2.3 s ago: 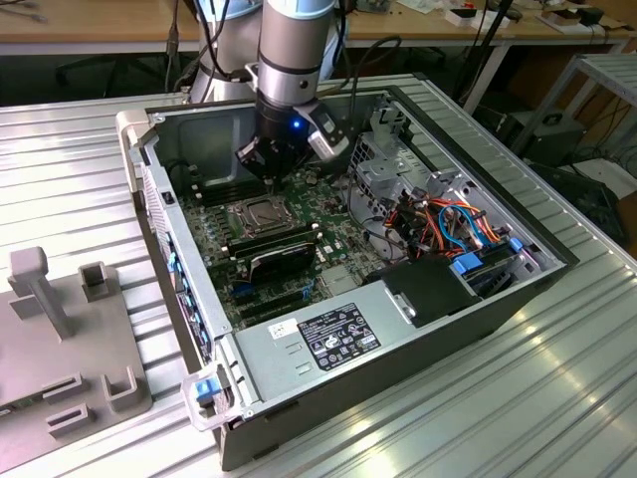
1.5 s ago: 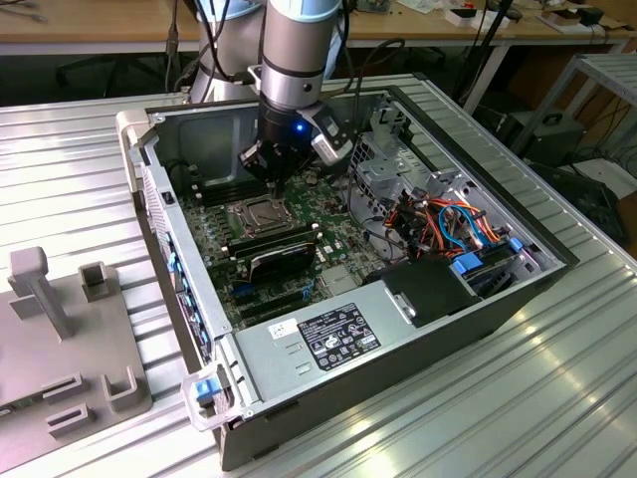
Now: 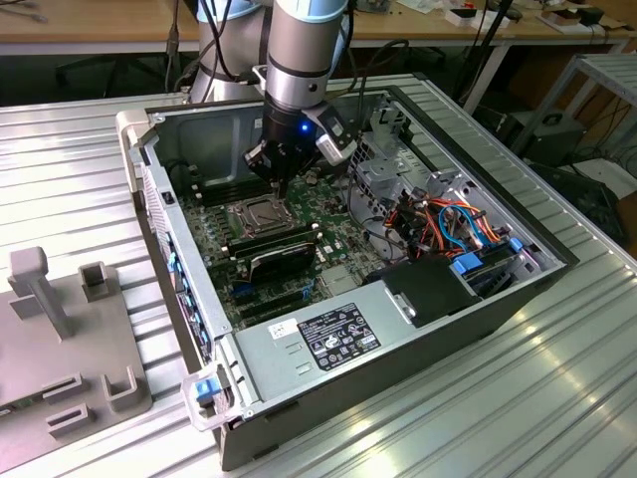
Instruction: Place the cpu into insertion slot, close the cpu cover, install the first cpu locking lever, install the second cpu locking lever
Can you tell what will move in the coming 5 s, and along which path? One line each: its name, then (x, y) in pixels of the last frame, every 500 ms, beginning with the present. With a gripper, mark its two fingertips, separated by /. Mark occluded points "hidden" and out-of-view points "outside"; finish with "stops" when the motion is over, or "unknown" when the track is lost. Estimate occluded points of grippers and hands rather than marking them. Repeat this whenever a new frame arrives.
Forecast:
gripper: (281, 192)/(280, 193) (281, 192)/(280, 192) (281, 193)/(281, 193) (282, 194)/(282, 194) (282, 194)/(282, 194) (282, 194)/(282, 194) (283, 196)/(283, 196) (286, 200)/(286, 200) (289, 204)/(289, 204) (293, 210)/(292, 210) (292, 213)/(291, 213)

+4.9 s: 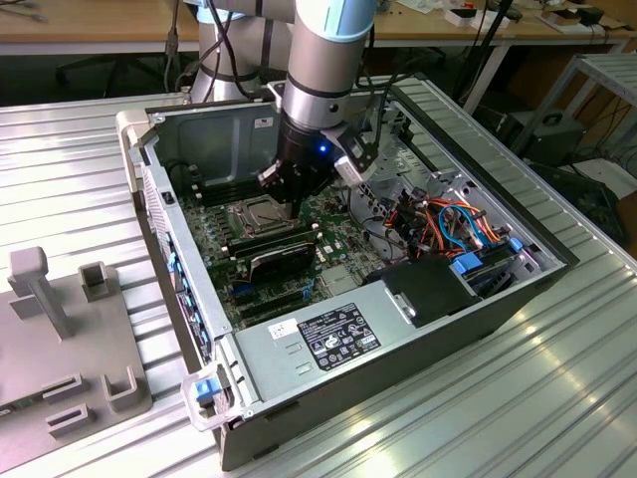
gripper: (292, 213)/(292, 213) (286, 215)/(286, 215) (280, 217)/(280, 217) (276, 220)/(276, 220) (276, 221)/(276, 221) (277, 217)/(277, 217) (278, 214)/(278, 214) (280, 216)/(280, 216) (277, 218)/(277, 219) (270, 220)/(270, 220) (263, 223)/(263, 223)

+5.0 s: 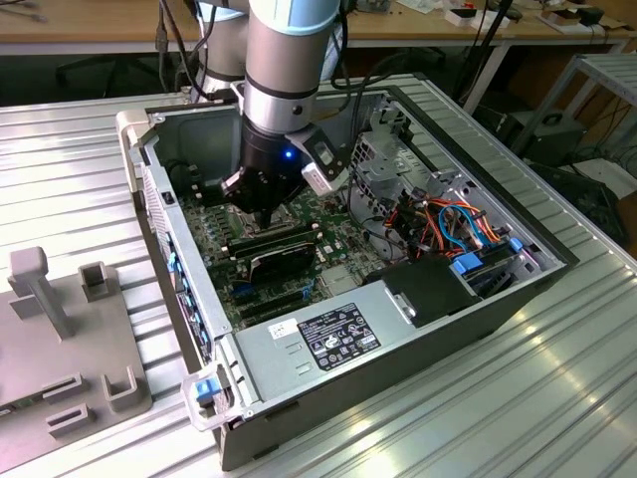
gripper: (263, 223)/(263, 223) (259, 225)/(259, 226) (258, 227)/(257, 227) (258, 227)/(257, 227) (258, 227)/(257, 227) (255, 227)/(255, 227) (254, 230)/(254, 230) (253, 233)/(253, 233) (251, 235)/(250, 235) stops

